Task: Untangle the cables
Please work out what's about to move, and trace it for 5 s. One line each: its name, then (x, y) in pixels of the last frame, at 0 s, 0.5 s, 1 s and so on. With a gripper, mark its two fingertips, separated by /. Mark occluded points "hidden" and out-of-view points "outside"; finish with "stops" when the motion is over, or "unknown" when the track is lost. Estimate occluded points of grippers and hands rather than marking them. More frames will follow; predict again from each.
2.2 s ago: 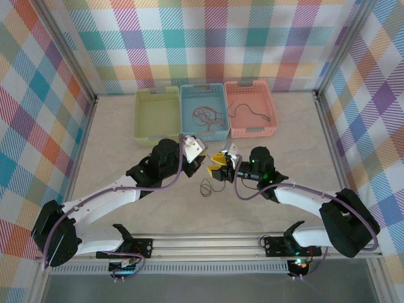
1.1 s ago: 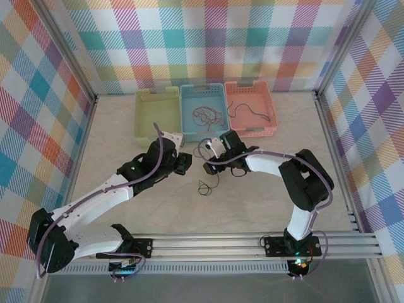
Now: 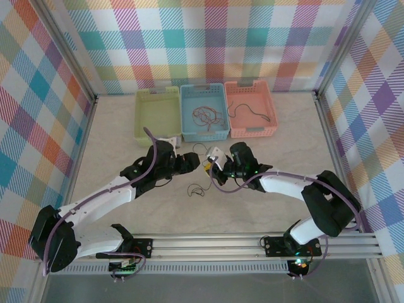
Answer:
thin black cable: (203, 156) (200, 157) (200, 157) (199, 158) (201, 148) (198, 140) (185, 134) (169, 130) (163, 123) (164, 114) (142, 97)
thin black cable: (200, 187) (199, 190) (199, 190) (199, 191) (198, 184) hidden (151, 161) stops
robot's left gripper: (187, 161)/(198, 158) (191, 167)/(201, 162) (200, 165)/(206, 161) (204, 158)/(205, 158) (203, 143)/(204, 143) (208, 142)/(208, 142) (188, 131)/(188, 131) (156, 120)/(156, 120) (128, 99)/(128, 99) (143, 80)/(144, 80) (133, 58)/(133, 58)
robot's right gripper: (205, 169)/(205, 169) (202, 170)/(202, 170) (202, 172)/(202, 172) (201, 173)/(203, 169) (199, 170)/(206, 154) (196, 150)/(205, 140) (213, 140)/(220, 137) (229, 138)/(236, 137) (230, 142)/(239, 142) (228, 145)/(236, 144) (227, 145)/(236, 145)

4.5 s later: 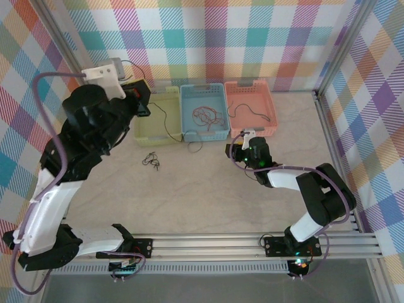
thin black cable: (164, 114) (142, 97) (152, 103) (159, 113) (158, 119) (161, 122) stops
robot's left gripper: (143, 80)/(144, 80) (132, 58)/(133, 58) (137, 44)/(138, 44) (151, 75)/(151, 75) (159, 100)/(159, 100) (157, 116)/(165, 111) (153, 131)/(161, 126) (150, 165)/(159, 160) (155, 166)/(164, 162) (154, 163)/(162, 158) (157, 163)/(157, 163)

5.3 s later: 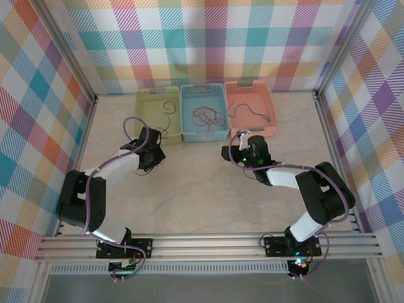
thin black cable: (157, 160) (192, 171) (195, 172) (199, 173) (202, 173) (202, 174) (197, 172) (197, 163) (197, 161) (194, 159) (194, 154)
robot's left gripper: (157, 159)/(157, 159) (186, 167)/(187, 167) (198, 167)/(198, 167) (198, 166)/(199, 166) (198, 166)/(198, 166) (200, 169)/(200, 169) (194, 169)/(195, 169) (175, 165)/(175, 165) (163, 165)/(163, 165) (135, 166)/(135, 166) (121, 168)/(121, 169)
robot's right gripper: (223, 147)/(231, 146) (223, 147)/(231, 146) (218, 148)/(226, 144) (208, 158)/(214, 150) (200, 172)/(203, 161) (198, 173)/(199, 165) (203, 162)/(206, 156) (215, 151)/(219, 148) (225, 149)/(231, 146) (233, 147)/(241, 146) (239, 141)/(249, 141)

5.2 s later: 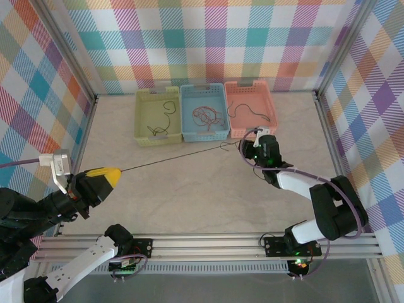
thin black cable: (194, 152) (209, 165) (215, 171) (212, 172) (209, 175) (211, 176) (214, 178) (205, 183) (197, 189) (188, 194) (176, 156)
robot's left gripper: (122, 169)/(122, 169) (157, 186)/(164, 185) (174, 172)/(184, 172) (212, 173)/(221, 177) (220, 165)/(228, 168) (220, 169)/(220, 169) (211, 170)/(212, 170) (211, 174)/(211, 174) (199, 176)/(200, 177) (187, 169)/(188, 169) (184, 119)/(184, 119)
robot's right gripper: (243, 141)/(250, 142) (243, 139)/(244, 139) (229, 143)/(229, 143) (225, 144)/(226, 144) (225, 142)/(226, 142) (234, 138)/(234, 138) (234, 140)/(238, 138) (228, 143)/(236, 137) (229, 154)/(235, 144) (245, 144)/(256, 132) (239, 144)/(253, 139)

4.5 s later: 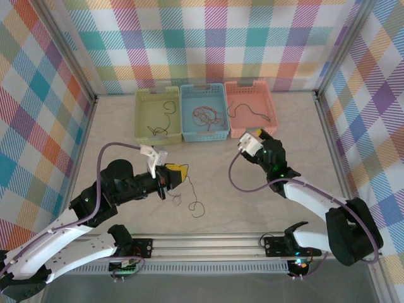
thin black cable: (188, 194) (176, 156) (164, 119) (159, 111) (160, 117) stops
robot's left gripper: (188, 170)/(188, 170) (184, 120)/(184, 120) (157, 72)/(158, 72) (155, 84)/(156, 84) (142, 115)/(158, 109) (120, 154)/(141, 145) (115, 159)/(139, 153) (126, 159)/(148, 158) (128, 151)/(149, 150) (131, 150)/(151, 149) (131, 150)/(151, 149)
robot's right gripper: (245, 144)/(256, 132) (239, 144)/(253, 139) (236, 152)/(249, 149) (236, 152)/(249, 149) (235, 152)/(249, 148) (241, 147)/(260, 142) (262, 147)/(286, 144) (275, 155)/(298, 156) (271, 151)/(293, 152) (269, 141)/(290, 142) (267, 143)/(288, 143)

